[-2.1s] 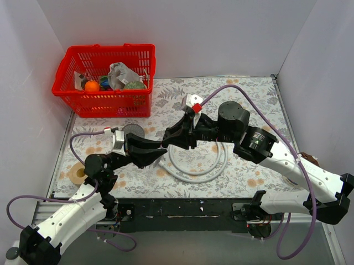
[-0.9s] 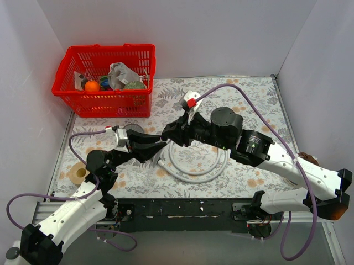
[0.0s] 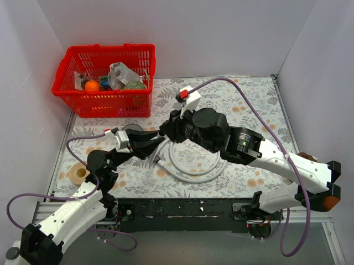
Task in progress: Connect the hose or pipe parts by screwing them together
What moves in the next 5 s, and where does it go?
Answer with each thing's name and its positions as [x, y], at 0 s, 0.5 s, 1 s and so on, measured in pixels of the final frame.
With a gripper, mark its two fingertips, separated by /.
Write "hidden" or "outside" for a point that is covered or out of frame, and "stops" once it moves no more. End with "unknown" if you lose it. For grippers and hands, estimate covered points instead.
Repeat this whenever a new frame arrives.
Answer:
black T-shaped fitting: [164, 130] [163, 129] [163, 130] [162, 128] [159, 124] [158, 123] hidden hidden [159, 125] [162, 125] [164, 127]
robot's left gripper: [161, 131]/[163, 135] [159, 130]/[162, 134] [160, 131]/[163, 135] [159, 131]/[162, 135] [154, 125]/[157, 129] [153, 127]/[156, 130] [153, 128]/[156, 132] [153, 128]/[156, 132] [153, 127]/[156, 130] [156, 129]/[158, 133] [158, 131]/[160, 135]
robot's right gripper: [161, 127]/[165, 124] [160, 127]/[165, 125] [161, 129]/[167, 128] [162, 129]/[167, 128] [157, 122]/[162, 121] [155, 123]/[160, 122] [149, 135]/[161, 132] [150, 137]/[163, 133] [172, 130]/[173, 130] [189, 101]/[189, 101] [168, 110]/[168, 110]

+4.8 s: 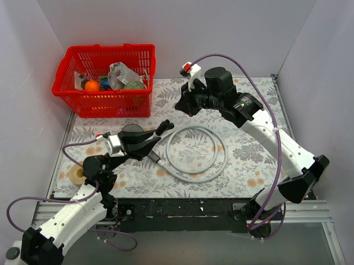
black T-shaped fitting: [164, 127] [163, 127] [164, 127] [164, 127] [162, 126] [157, 127] [156, 127] [168, 133] [168, 132] [165, 125] [163, 125]
robot's left gripper: [157, 131]/[160, 135] [158, 130]/[160, 134] [158, 130]/[160, 134] [157, 129]/[160, 133] [157, 128]/[160, 132] [157, 127]/[159, 132] [157, 128]/[159, 132] [162, 138]/[164, 142] [163, 137]/[164, 142] [158, 126]/[161, 130] [158, 125]/[161, 129]
robot's right gripper: [175, 106]/[175, 106] [166, 121]/[166, 121] [167, 126]/[167, 126] [169, 132]/[169, 132] [163, 140]/[163, 140] [152, 137]/[152, 137] [143, 122]/[143, 122] [143, 108]/[143, 108] [169, 121]/[169, 121] [170, 131]/[170, 131] [161, 133]/[161, 133]

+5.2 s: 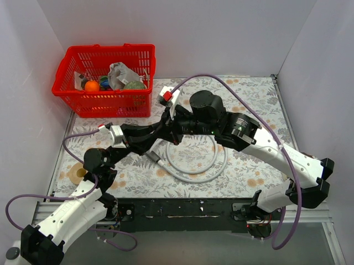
black T-shaped fitting: [162, 125] [166, 131] [171, 136] [167, 128] [165, 123] [163, 123] [162, 128] [169, 138] [170, 138] [171, 137] [175, 143]
robot's left gripper: [159, 126]/[161, 130] [163, 134]/[165, 138] [165, 141]/[167, 145] [160, 130]/[162, 134] [158, 124]/[160, 128] [159, 125]/[161, 129] [162, 130]/[164, 135] [167, 142]/[167, 146] [168, 144]/[168, 148] [167, 143]/[168, 147] [168, 139]/[170, 143]
robot's right gripper: [153, 134]/[153, 134] [146, 120]/[146, 120] [153, 111]/[153, 111] [169, 124]/[169, 124] [168, 130]/[168, 130] [158, 132]/[158, 132] [145, 123]/[145, 123] [144, 105]/[144, 105] [156, 123]/[156, 123] [164, 126]/[164, 126] [197, 115]/[213, 107]

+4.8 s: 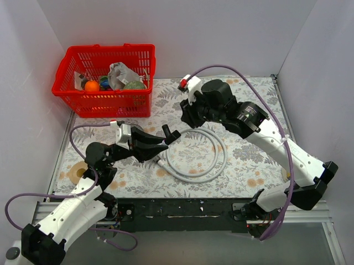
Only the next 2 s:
black T-shaped fitting: [171, 136] [180, 150] [186, 170] stops
coiled grey hose: [192, 155] [188, 149] [184, 149] stops
robot's left gripper: [167, 140]/[168, 144] [174, 148]/[175, 152] [177, 160]/[181, 172] [175, 128]/[190, 138] [147, 127]/[166, 135]
robot's right gripper: [182, 118]/[186, 114] [214, 118]/[233, 113] [215, 123]/[235, 120] [210, 122]/[230, 118] [206, 130]/[225, 125]

